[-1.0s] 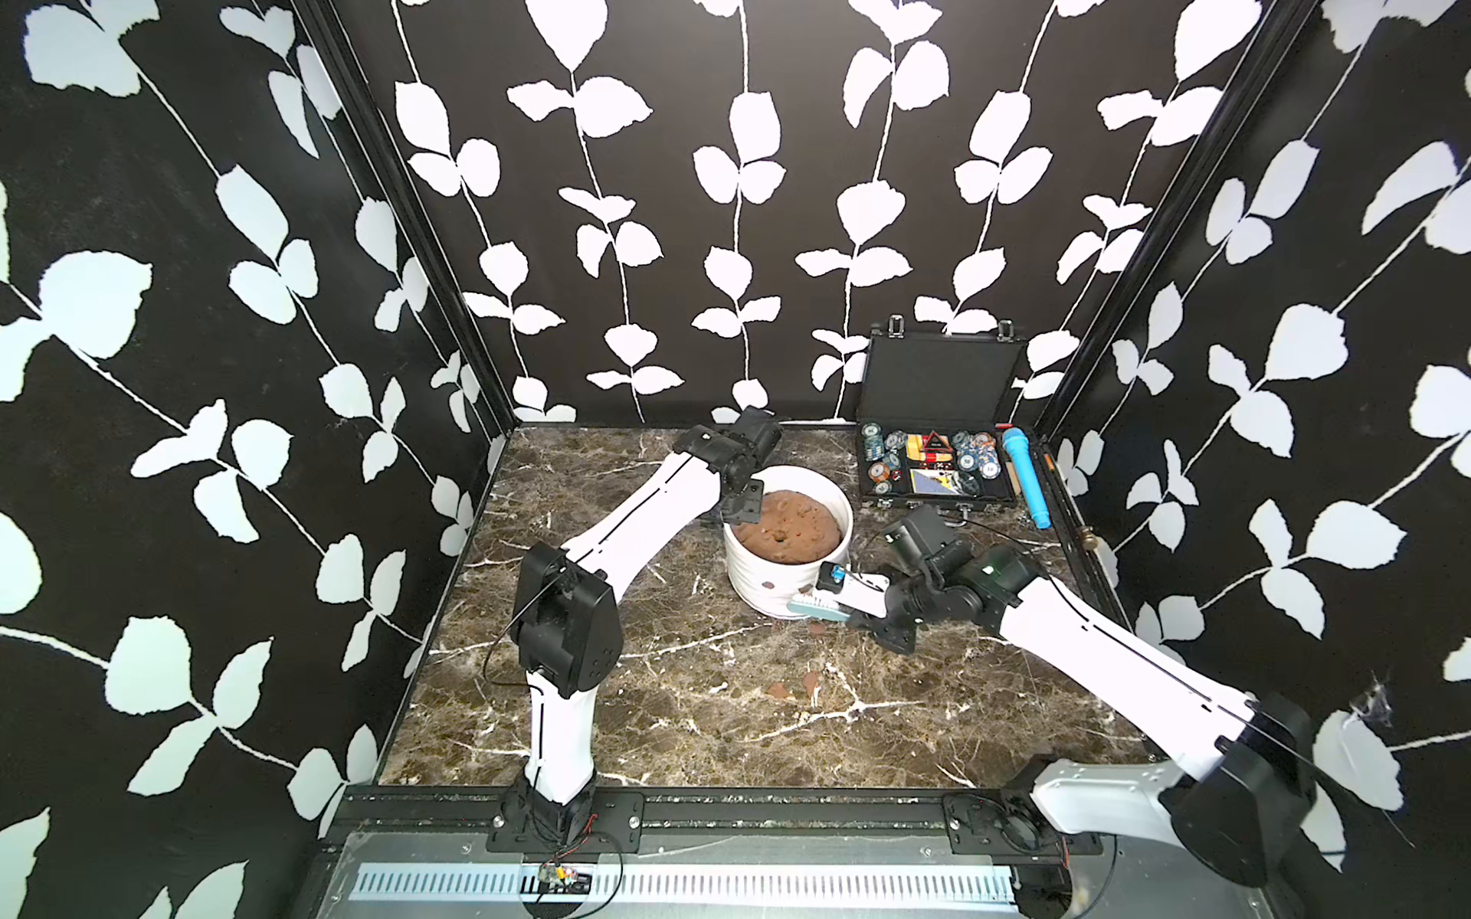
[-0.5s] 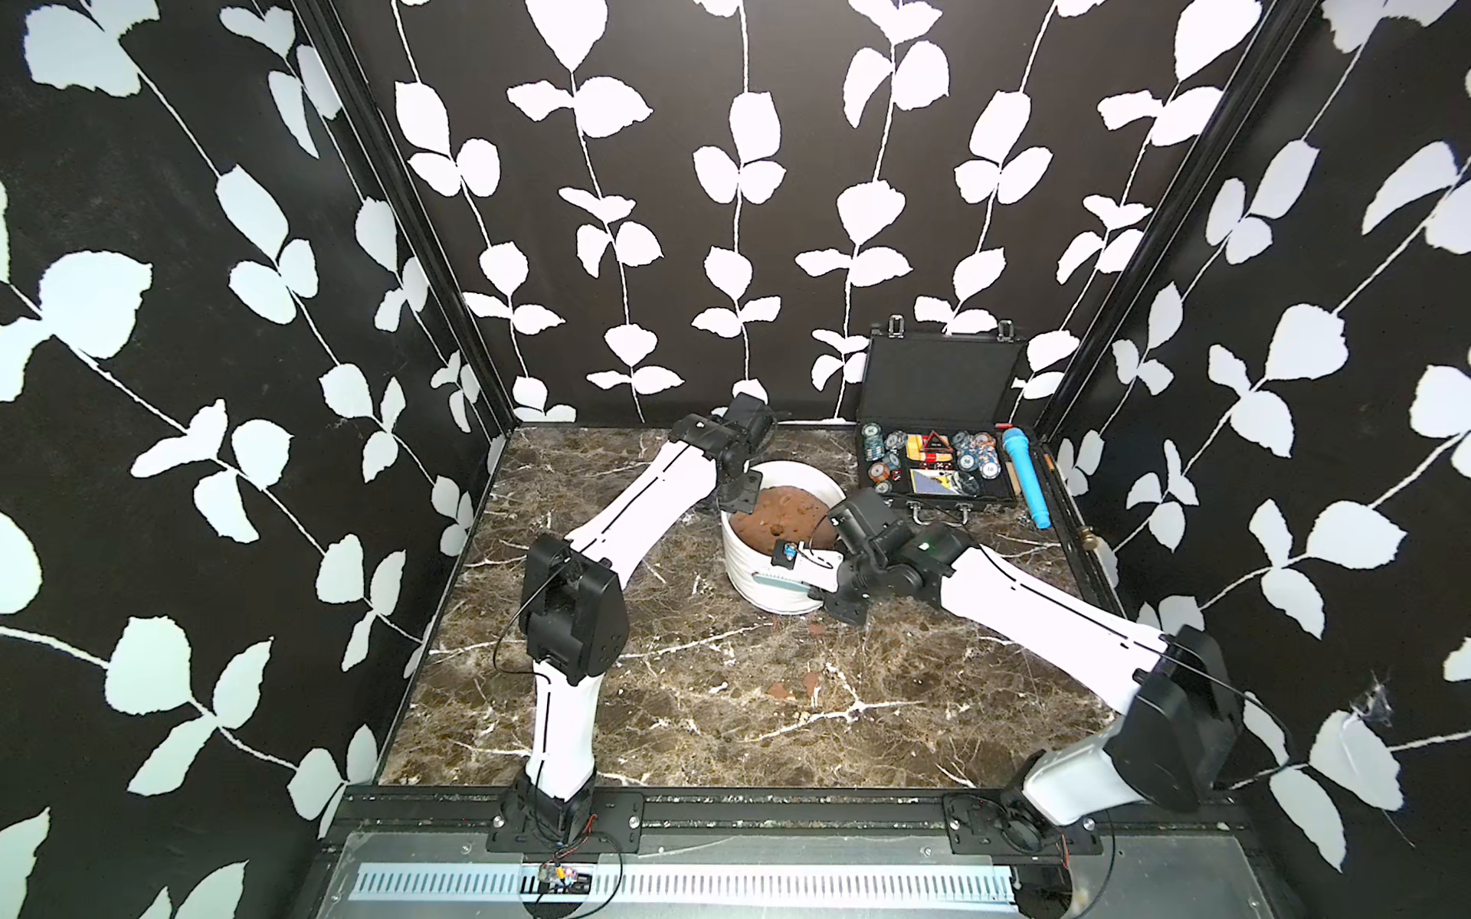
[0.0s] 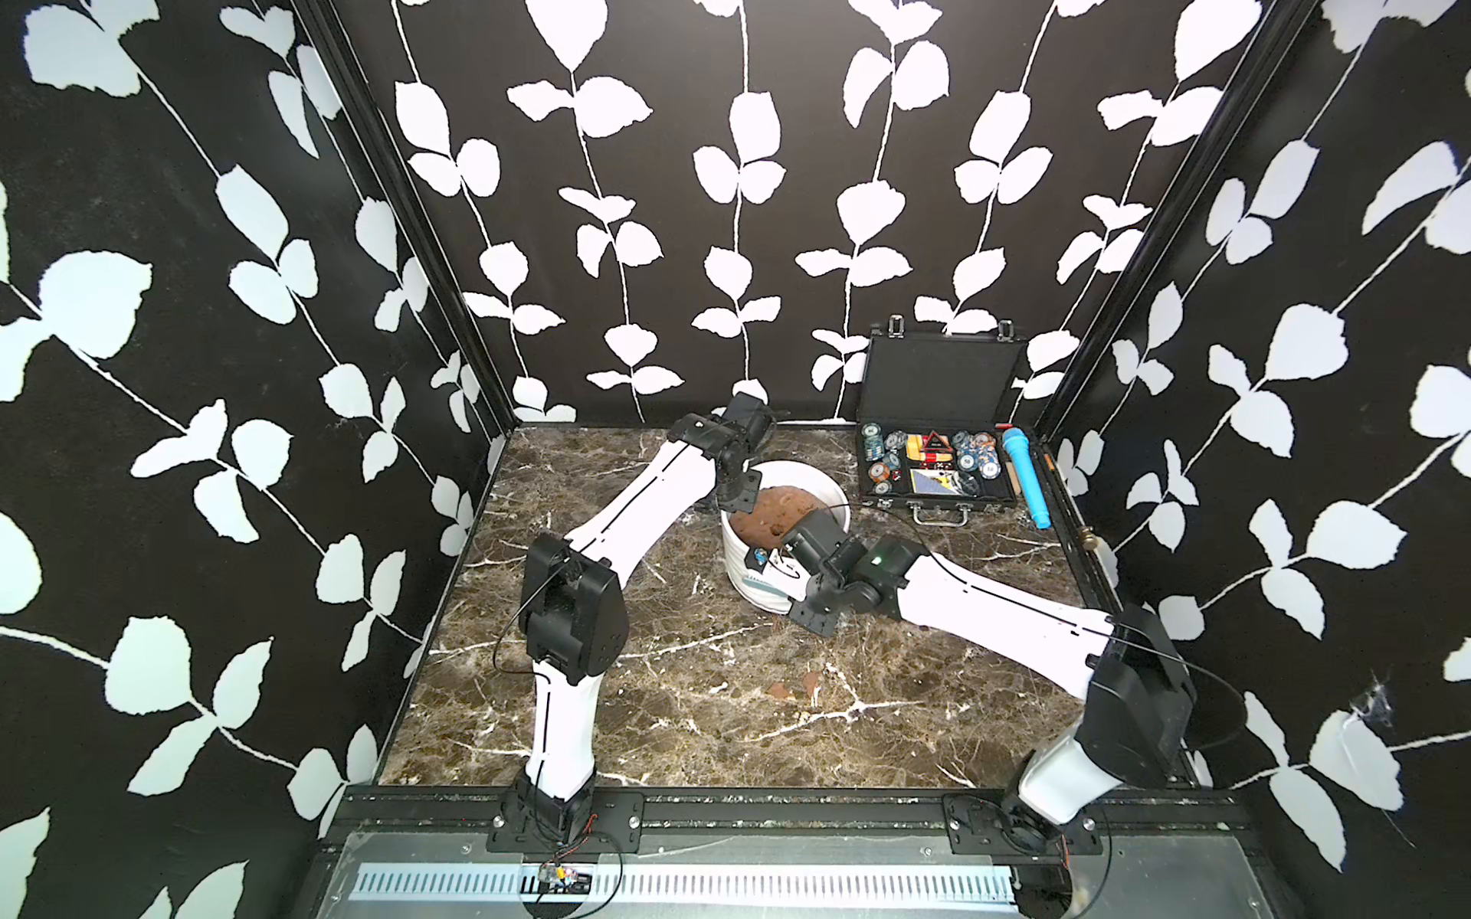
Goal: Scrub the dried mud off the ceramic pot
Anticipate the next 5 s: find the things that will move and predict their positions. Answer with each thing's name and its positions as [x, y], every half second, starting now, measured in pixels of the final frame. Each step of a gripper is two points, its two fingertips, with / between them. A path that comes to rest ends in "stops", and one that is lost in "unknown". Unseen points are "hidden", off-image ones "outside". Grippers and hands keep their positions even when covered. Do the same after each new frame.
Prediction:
teal scrub brush: [777, 588] [794, 590] [811, 593] [820, 602] [835, 615] [838, 614] [837, 608] [837, 603] [835, 602] [827, 609] [812, 600]
left gripper: [722, 510]/[740, 515] [722, 509]/[740, 513] [722, 508]/[740, 512] [724, 504]/[742, 509] [726, 498]/[744, 504] [726, 509]/[746, 511] [726, 524]/[747, 520] [726, 539]/[749, 529] [734, 548]/[755, 534] [732, 538]/[751, 530] [729, 530]/[747, 527]
right gripper: [784, 600]/[791, 590] [802, 602]/[809, 592] [821, 604]/[827, 593] [827, 609]/[832, 598] [842, 622]/[847, 611] [846, 621]/[850, 610] [846, 617]/[850, 605] [846, 612]/[850, 601] [844, 611]/[849, 600] [838, 619]/[843, 607] [820, 607]/[825, 596]

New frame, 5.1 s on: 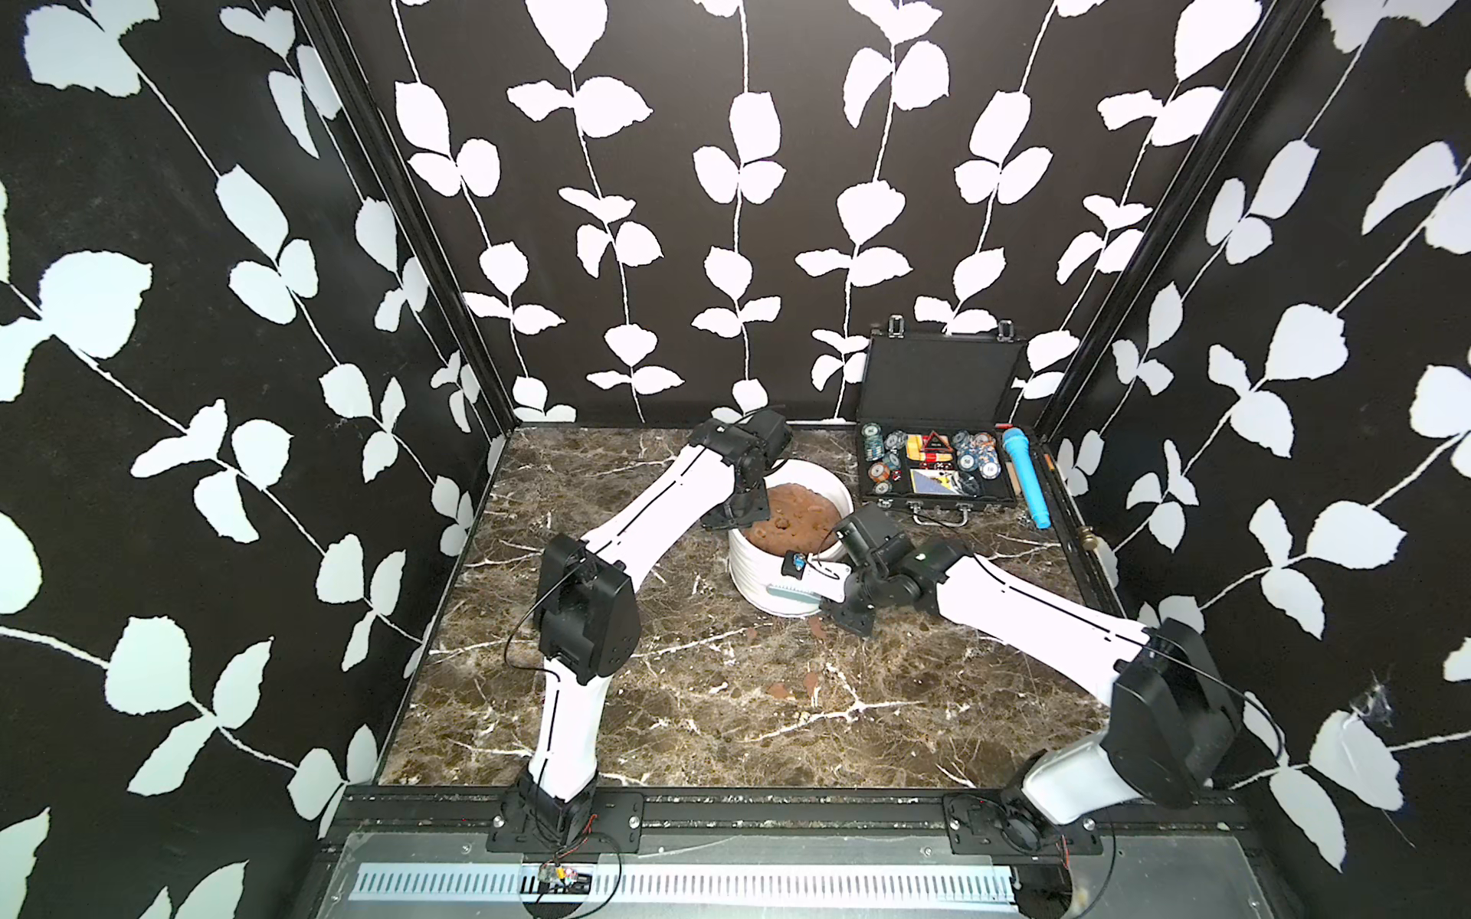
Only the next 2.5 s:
teal scrub brush: [809, 597] [811, 613] [825, 620] [835, 627] [874, 641] [878, 659]
left gripper: [729, 528]/[747, 526] [729, 522]/[747, 522] [729, 515]/[749, 517] [731, 503]/[746, 500] [720, 505]/[720, 475] [713, 558]/[715, 526]
right gripper: [816, 604]/[821, 593] [818, 620]/[823, 609] [832, 627]/[837, 616] [841, 636]/[848, 626] [869, 648]/[884, 642] [871, 659]/[887, 655]

